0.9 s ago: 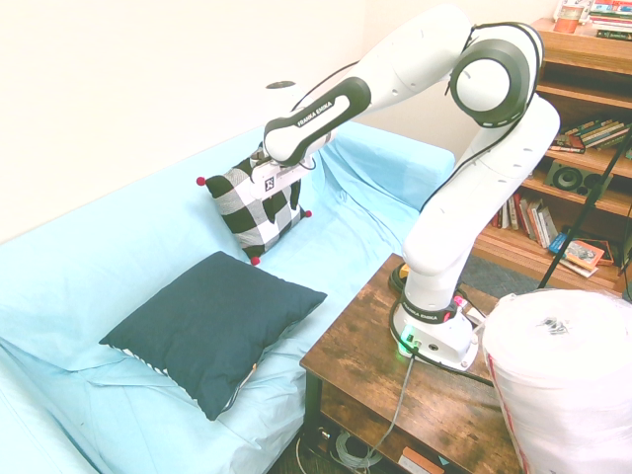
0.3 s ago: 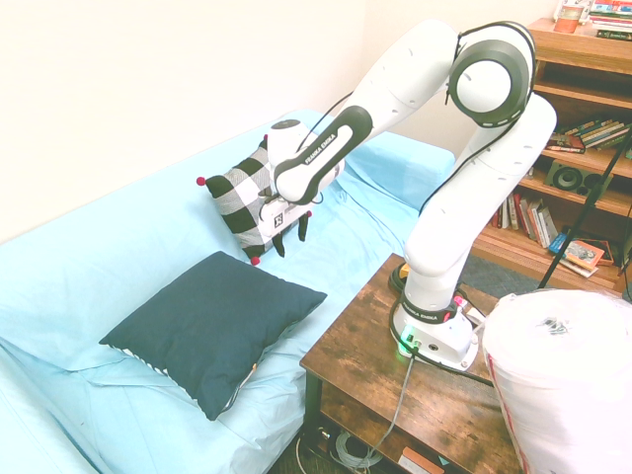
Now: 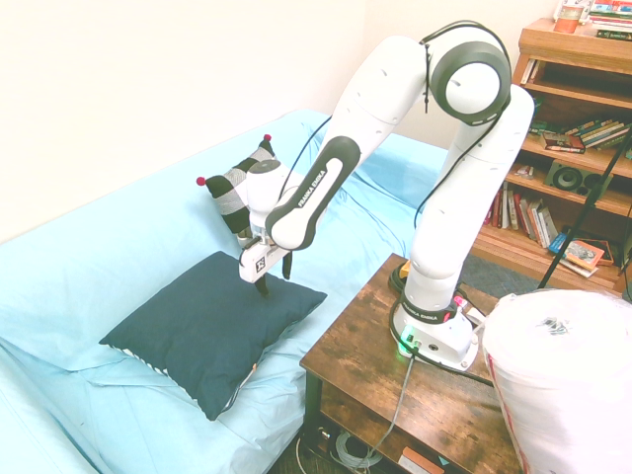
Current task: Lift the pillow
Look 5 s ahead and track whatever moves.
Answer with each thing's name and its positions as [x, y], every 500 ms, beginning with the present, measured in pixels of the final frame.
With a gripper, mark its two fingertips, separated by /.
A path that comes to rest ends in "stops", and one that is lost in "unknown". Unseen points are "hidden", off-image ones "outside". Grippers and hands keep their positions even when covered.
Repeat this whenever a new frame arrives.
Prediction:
navy and striped pillow: [211, 329] [211, 329] [211, 329] [206, 326] [196, 316] [174, 292] [155, 272] [143, 263] [138, 259] stops
robot gripper: [267, 296]/[286, 279] [273, 356]/[293, 332] [278, 367]/[298, 344] [259, 366]/[274, 347] [231, 347]/[241, 336] [194, 300]/[198, 295] [157, 257]/[163, 253] [135, 233]/[141, 229] [124, 223]/[136, 216] [115, 217]/[138, 205] [117, 200]/[145, 188]

